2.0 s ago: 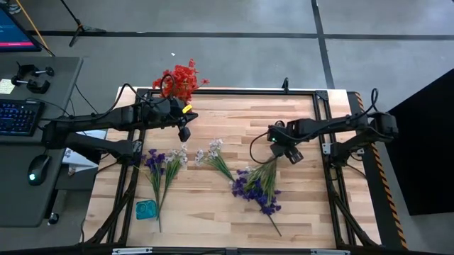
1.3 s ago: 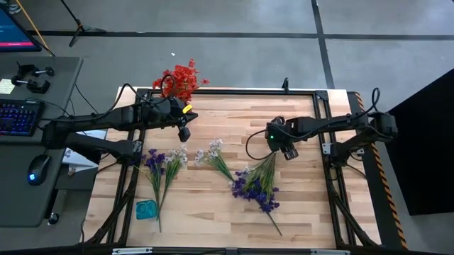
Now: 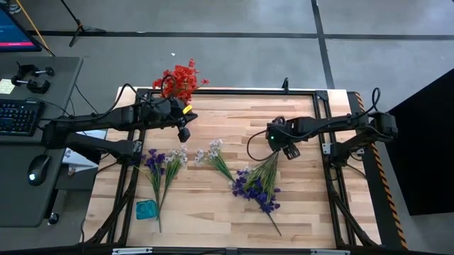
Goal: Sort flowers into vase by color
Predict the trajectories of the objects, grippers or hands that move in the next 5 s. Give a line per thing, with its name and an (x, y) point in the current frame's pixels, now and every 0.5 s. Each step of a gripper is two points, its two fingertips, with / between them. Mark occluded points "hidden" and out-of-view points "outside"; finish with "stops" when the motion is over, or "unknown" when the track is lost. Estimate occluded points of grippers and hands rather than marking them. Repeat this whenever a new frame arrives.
large purple flower bouquet: (258, 181) (258, 181) (258, 181) (258, 181) (253, 177) (240, 165) (230, 155) (229, 155) (229, 155) (228, 154) (228, 151)
white flower sprig: (219, 164) (219, 164) (219, 164) (219, 164) (216, 162) (211, 156) (207, 151) stops
white flower sprig: (258, 197) (258, 197) (258, 197) (258, 197) (251, 193) (233, 183) (219, 175) stops
robot's left gripper: (197, 116)/(197, 116) (197, 116)/(197, 116) (197, 116)/(197, 116) (197, 116)/(197, 116) (195, 117)/(195, 117) (195, 118)/(195, 118) (200, 126)/(200, 126) (192, 142)/(192, 142) (198, 168)/(198, 168) (212, 164)/(212, 164) (220, 158)/(220, 158)
robot's right gripper: (282, 146)/(277, 133) (286, 147)/(279, 135) (286, 143)/(278, 132) (285, 144)/(277, 134) (283, 142)/(279, 136) (276, 144)/(274, 137) (272, 141)/(270, 134) stops

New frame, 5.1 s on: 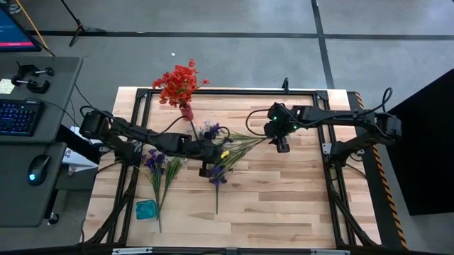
large purple flower bouquet: (228, 150) (227, 149) (226, 147) (226, 148) (226, 148) (225, 138) (228, 127) (235, 112) (240, 102) (242, 98) (242, 95)
clear glass vase: (275, 135) (274, 135) (272, 136) (272, 136) (272, 136) (267, 134) (260, 130) (251, 124) (247, 120) (246, 117) (245, 115)
white flower sprig: (217, 173) (216, 172) (215, 171) (215, 171) (215, 171) (215, 161) (214, 161) (212, 171) stops
robot's left gripper: (222, 157)/(222, 157) (216, 145)/(216, 145) (190, 159)/(190, 159) (202, 175)/(202, 175) (217, 167)/(217, 167) (225, 148)/(225, 148) (234, 130)/(234, 130) (241, 113)/(241, 113) (239, 93)/(239, 93) (242, 98)/(242, 99) (236, 83)/(238, 95)
robot's right gripper: (268, 142)/(267, 135) (266, 142)/(264, 135) (266, 143)/(264, 135) (266, 143)/(264, 135) (266, 143)/(264, 135) (260, 144)/(258, 137) (251, 138)/(250, 131) (241, 130)/(242, 122) (238, 123)/(239, 115) (236, 117)/(238, 109) (237, 115)/(238, 107)

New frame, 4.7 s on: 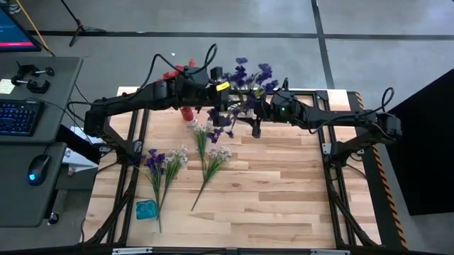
large purple flower bouquet: (243, 97) (241, 94) (242, 104) (252, 87) (269, 77) (281, 78) (279, 81) (283, 83) stops
clear glass vase: (245, 115) (245, 115) (245, 115) (255, 117) (269, 116) (281, 114) stops
robot's left gripper: (241, 94)/(241, 99) (233, 83)/(235, 96) (211, 62)/(214, 76) (178, 37)/(186, 50) (193, 52)/(199, 64) (229, 85)/(233, 96) (217, 73)/(222, 84) (210, 66)/(217, 77) (204, 64)/(211, 75) (204, 82)/(209, 92) (171, 162)/(180, 168)
robot's right gripper: (236, 116)/(238, 108) (237, 114)/(239, 106) (237, 114)/(239, 106) (241, 108)/(245, 102) (270, 112)/(274, 108) (275, 109)/(280, 104) (268, 107)/(275, 102) (269, 105)/(276, 100) (277, 108)/(285, 102) (285, 109)/(293, 103) (280, 117)/(285, 112)

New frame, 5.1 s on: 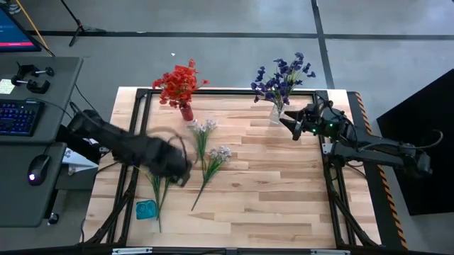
small purple flower sprig: (155, 181) (155, 181) (155, 181) (158, 179) (165, 172) (192, 159) (229, 145) (254, 126) (278, 106) (281, 96) (279, 96)
robot's left gripper: (165, 174)/(174, 179) (151, 184)/(161, 186) (150, 187)/(159, 188) (155, 187)/(160, 188) (162, 181)/(163, 181) (181, 184)/(181, 184) (239, 137)/(239, 137) (276, 113)/(276, 113) (291, 103)/(291, 103) (287, 98)/(287, 98) (281, 97)/(281, 97)
robot's right gripper: (279, 119)/(284, 113) (278, 122)/(282, 116) (278, 122)/(282, 116) (279, 119)/(284, 113) (279, 119)/(284, 113) (280, 118)/(285, 112) (293, 103)/(293, 97) (315, 86)/(320, 77) stops

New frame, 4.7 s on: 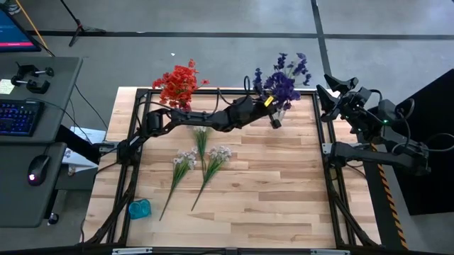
small purple flower sprig: (279, 94) (279, 97) (279, 101) stops
robot's left gripper: (286, 97)/(286, 97) (281, 96)/(281, 97) (280, 100)/(282, 104) (273, 99)/(278, 108) (255, 103)/(259, 114) (234, 134)/(237, 145) (184, 160)/(191, 169) (168, 181)/(178, 187) (168, 183)/(175, 189) (177, 185)/(177, 185) (189, 153)/(189, 153)
robot's right gripper: (316, 84)/(323, 75) (316, 84)/(323, 75) (316, 84)/(323, 75) (316, 84)/(323, 74) (316, 84)/(323, 74) (317, 83)/(323, 74) (311, 87)/(315, 80) (304, 93)/(309, 86) (301, 97)/(307, 90) (299, 100)/(305, 93) (299, 101)/(304, 94)

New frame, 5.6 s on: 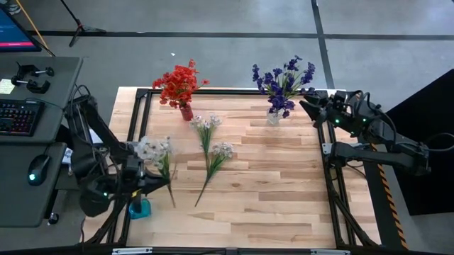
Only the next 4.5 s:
white flower sprig: (160, 164) (143, 169) (135, 181) (132, 183) (133, 182) (136, 181) stops
teal square vase: (140, 209) (140, 209) (140, 209) (140, 208) (143, 202) stops
robot's left gripper: (170, 179)/(170, 179) (149, 184)/(149, 184) (138, 194)/(138, 194) (135, 197)/(135, 197) (138, 190)/(138, 190) (143, 192)/(143, 192) (144, 192)/(140, 199) (129, 203)/(118, 213) (110, 213)/(100, 220) (99, 184)/(77, 185)
robot's right gripper: (298, 101)/(302, 96) (280, 114)/(276, 110) (253, 136)/(253, 132) stops

